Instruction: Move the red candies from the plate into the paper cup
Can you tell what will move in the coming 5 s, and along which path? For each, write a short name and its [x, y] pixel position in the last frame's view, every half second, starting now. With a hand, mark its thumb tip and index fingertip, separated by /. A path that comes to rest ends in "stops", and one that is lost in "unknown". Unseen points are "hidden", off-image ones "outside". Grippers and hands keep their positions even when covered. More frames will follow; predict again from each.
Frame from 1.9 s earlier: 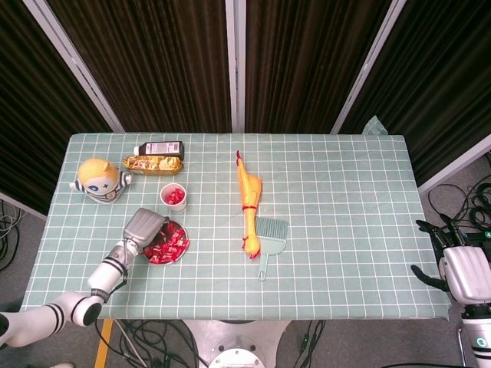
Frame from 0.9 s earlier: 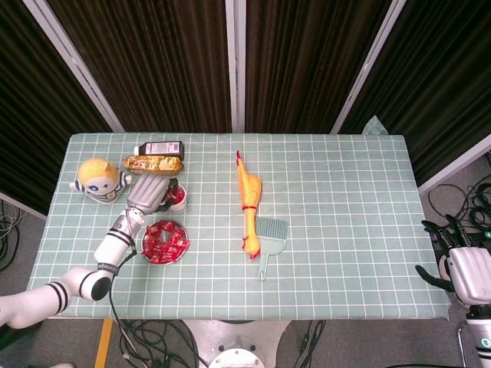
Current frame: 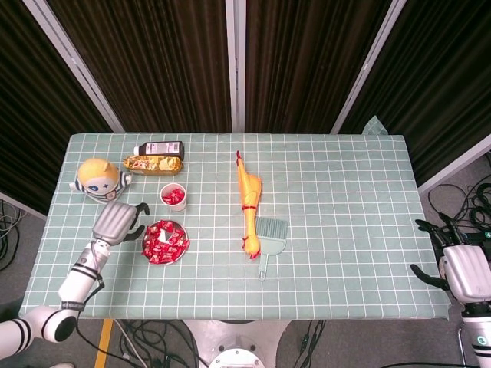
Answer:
red wrapped candy: [153, 231] [153, 231] [153, 231] [155, 230] [156, 229] [156, 229] [158, 230] [159, 211] [165, 201] [171, 198] [173, 199]
left robot hand: [143, 227]/[148, 213] [143, 240]/[148, 225] [146, 238]/[151, 224] [149, 237]/[154, 222] [152, 236]/[159, 221] [154, 236]/[160, 223] [155, 236]/[158, 226] [157, 216]/[159, 207] [164, 205]/[169, 191] [163, 205]/[171, 186] [150, 223]/[158, 200]

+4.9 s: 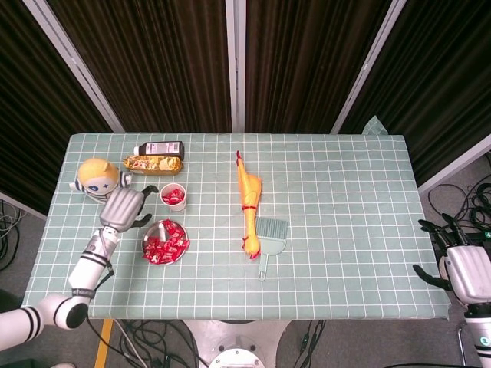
red wrapped candy: [153, 242] [153, 242] [153, 241] [154, 239] hidden [154, 238] [159, 238] [160, 238] [159, 238] [158, 239] [155, 226]
left robot hand: [150, 215]/[158, 192] [148, 247]/[156, 227] [146, 248]/[153, 229] [154, 247]/[162, 229] [154, 245]/[162, 226] [148, 244]/[156, 225] [153, 245]/[162, 227] [157, 245]/[166, 230] [156, 245]/[165, 232] [156, 244]/[162, 234] [154, 229]/[158, 221]

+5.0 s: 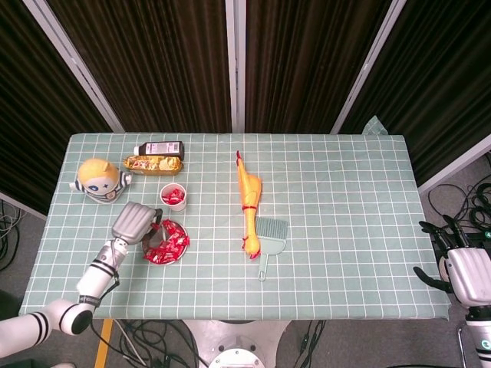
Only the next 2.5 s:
red wrapped candy: [155, 226] [170, 197] [177, 192] stops
left robot hand: [154, 229]/[158, 221] [169, 203]/[173, 192] [175, 197]/[180, 184] [164, 195]/[170, 177] [117, 203]/[118, 171] [68, 243]/[61, 206]

